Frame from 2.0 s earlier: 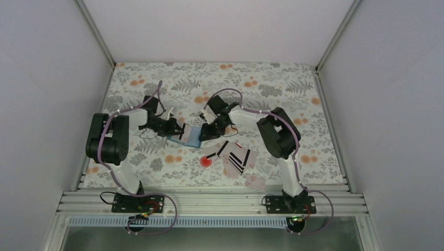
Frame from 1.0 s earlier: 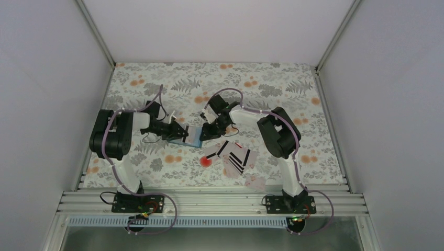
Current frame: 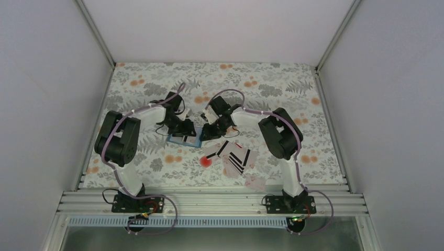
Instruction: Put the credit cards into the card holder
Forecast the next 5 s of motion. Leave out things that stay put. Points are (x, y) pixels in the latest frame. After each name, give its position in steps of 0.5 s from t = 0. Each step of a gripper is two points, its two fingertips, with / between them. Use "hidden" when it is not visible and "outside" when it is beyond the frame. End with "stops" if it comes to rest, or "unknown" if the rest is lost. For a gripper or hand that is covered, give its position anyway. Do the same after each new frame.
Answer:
blue card holder: (185, 137) (185, 137) (183, 138) (184, 138) (184, 138) (184, 137) (184, 137) (184, 137) (186, 137) (193, 139) (194, 139)
robot's left gripper: (186, 136)/(195, 135) (187, 137)/(199, 137) (184, 138)/(199, 140) (182, 130)/(201, 133) (161, 110)/(182, 110) (157, 127)/(172, 121) (163, 133)/(174, 126) (169, 133)/(179, 127) (175, 127)/(184, 121) (189, 132)/(199, 128) (193, 136)/(202, 133)
robot's right gripper: (201, 140)/(204, 140) (201, 140)/(204, 140) (201, 140)/(204, 139) (208, 135)/(212, 134) (211, 121)/(215, 120) (206, 125)/(213, 124) (201, 135)/(208, 134) (198, 136)/(205, 136) (198, 136)/(204, 136) (198, 135)/(205, 135) (217, 130)/(225, 130)

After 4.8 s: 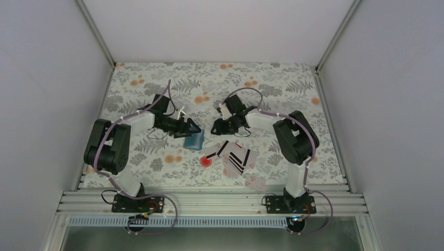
robot's left gripper: (191, 134)/(201, 131) (192, 130)/(203, 128) (176, 90)/(195, 94) (142, 89)/(167, 93) (136, 110)/(160, 113) (132, 122)/(155, 121) (130, 119)/(152, 118) (124, 115)/(147, 114) (130, 106)/(152, 106) (133, 105)/(155, 106) (134, 105)/(156, 106)
robot's right gripper: (211, 132)/(218, 132) (223, 120)/(232, 119) (233, 96)/(249, 91) (243, 96)/(267, 87) (263, 117)/(287, 115) (272, 129)/(296, 129) (274, 128)/(298, 129) (274, 123)/(298, 122) (275, 120)/(298, 118) (270, 111)/(291, 108) (269, 109)/(290, 106)

